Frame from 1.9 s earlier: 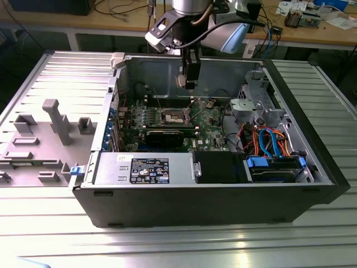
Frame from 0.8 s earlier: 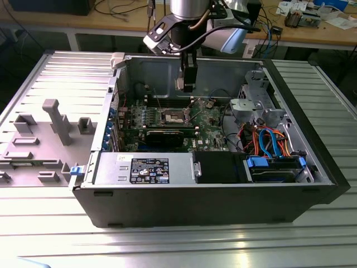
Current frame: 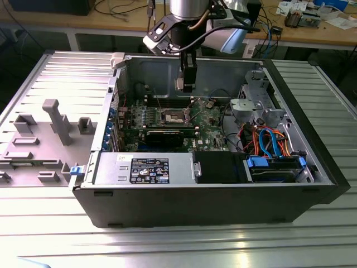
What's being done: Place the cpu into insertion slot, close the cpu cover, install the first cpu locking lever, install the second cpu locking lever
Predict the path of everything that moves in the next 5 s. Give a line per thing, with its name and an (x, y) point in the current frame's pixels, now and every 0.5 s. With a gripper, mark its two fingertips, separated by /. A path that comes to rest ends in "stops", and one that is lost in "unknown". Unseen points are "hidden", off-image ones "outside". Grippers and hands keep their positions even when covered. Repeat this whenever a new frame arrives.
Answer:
square silver CPU: (184, 84) (183, 85) (182, 87) (181, 87) (181, 87) (180, 88) (180, 89) stops
gripper: (187, 92)/(185, 81) (185, 93)/(184, 82) (185, 94)/(183, 83) (185, 94)/(183, 83) (184, 94)/(183, 83) (183, 95)/(182, 84) stops

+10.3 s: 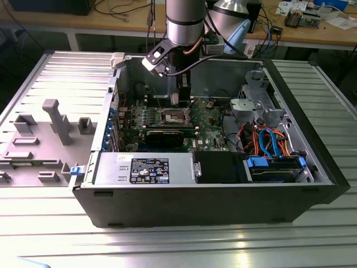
square silver CPU: (180, 99) (178, 101) (177, 102) (177, 103) (177, 103) (176, 104) (176, 105) (176, 107) (175, 109) (175, 111) (175, 113)
gripper: (182, 106)/(181, 95) (182, 108)/(181, 97) (179, 110)/(178, 99) (179, 110)/(178, 99) (179, 110)/(178, 99) (179, 110)/(178, 99) (179, 112)/(178, 101) (179, 113)/(178, 103) (178, 116)/(177, 105) (177, 118)/(176, 108) (177, 120)/(176, 110)

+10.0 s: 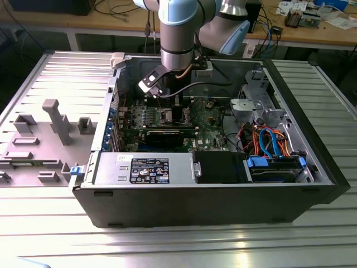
gripper: (176, 123)/(175, 110) (176, 122)/(175, 110) (176, 122)/(175, 109) (176, 122)/(175, 109) (176, 121)/(176, 109) (177, 118)/(176, 107) (176, 116)/(176, 109) (176, 112)/(176, 112) stops

